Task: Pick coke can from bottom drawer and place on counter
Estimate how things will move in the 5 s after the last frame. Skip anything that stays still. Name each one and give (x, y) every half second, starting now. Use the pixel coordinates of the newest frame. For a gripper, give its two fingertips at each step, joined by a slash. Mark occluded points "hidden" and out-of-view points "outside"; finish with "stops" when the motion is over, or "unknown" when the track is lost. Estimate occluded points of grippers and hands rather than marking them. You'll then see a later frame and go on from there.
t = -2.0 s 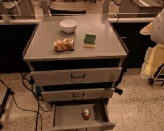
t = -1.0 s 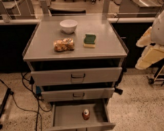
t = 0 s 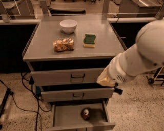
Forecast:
robot gripper with yellow fingers: (98, 82)/(99, 78) (95, 82)/(97, 77) (96, 84)/(98, 80) (97, 90)/(99, 86) (97, 100)/(98, 96) (96, 107)/(98, 104) (96, 110)/(98, 107) (95, 114)/(97, 111) (94, 118)/(96, 115) (94, 119)/(96, 116) (94, 120)/(96, 117)

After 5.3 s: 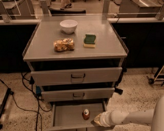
robot gripper with yellow fingers: (94, 121)/(96, 118) (91, 120)/(93, 116) (88, 118)/(91, 114) (86, 122)/(91, 111) (84, 125)/(90, 107) (83, 122)/(88, 107) (82, 121)/(88, 106) (82, 120)/(88, 105) (83, 118)/(88, 107) (84, 117)/(86, 109) (84, 116)/(87, 109)

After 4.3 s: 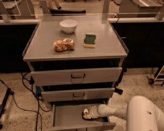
red coke can: (86, 114) (86, 114) (87, 113) (89, 110) (90, 106) (91, 104) (91, 103) (93, 101) (97, 96) (97, 88) (98, 87)
robot gripper with yellow fingers: (84, 117)/(86, 109) (84, 116)/(87, 109) (85, 115)/(88, 107) (87, 113)/(90, 104) (89, 109)/(91, 100) (90, 106)/(91, 97) (91, 106)/(91, 97) (92, 104)/(92, 94) (96, 99)/(96, 89) (96, 91)/(96, 81) (97, 89)/(96, 79)

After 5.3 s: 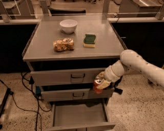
red coke can: (98, 86) (102, 80) (106, 70) (106, 64) (106, 59) (106, 52) (105, 45) (103, 42) (101, 39) (99, 41) (98, 43)
robot gripper with yellow fingers: (97, 88)/(97, 78) (101, 82)/(101, 72) (105, 72)/(105, 61) (105, 66)/(105, 55) (105, 60)/(105, 49) (104, 52)/(105, 42) (103, 44)/(105, 35) (101, 42)/(103, 32) (99, 40)/(101, 30) (97, 41)/(99, 31) (95, 42)/(98, 33)

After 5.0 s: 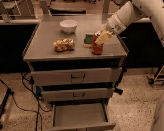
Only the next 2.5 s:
robot gripper with yellow fingers: (95, 42)/(98, 33) (95, 44)/(97, 34) (95, 44)/(97, 34) (94, 44)/(97, 34) (95, 47)/(99, 32) (97, 51)/(101, 30)

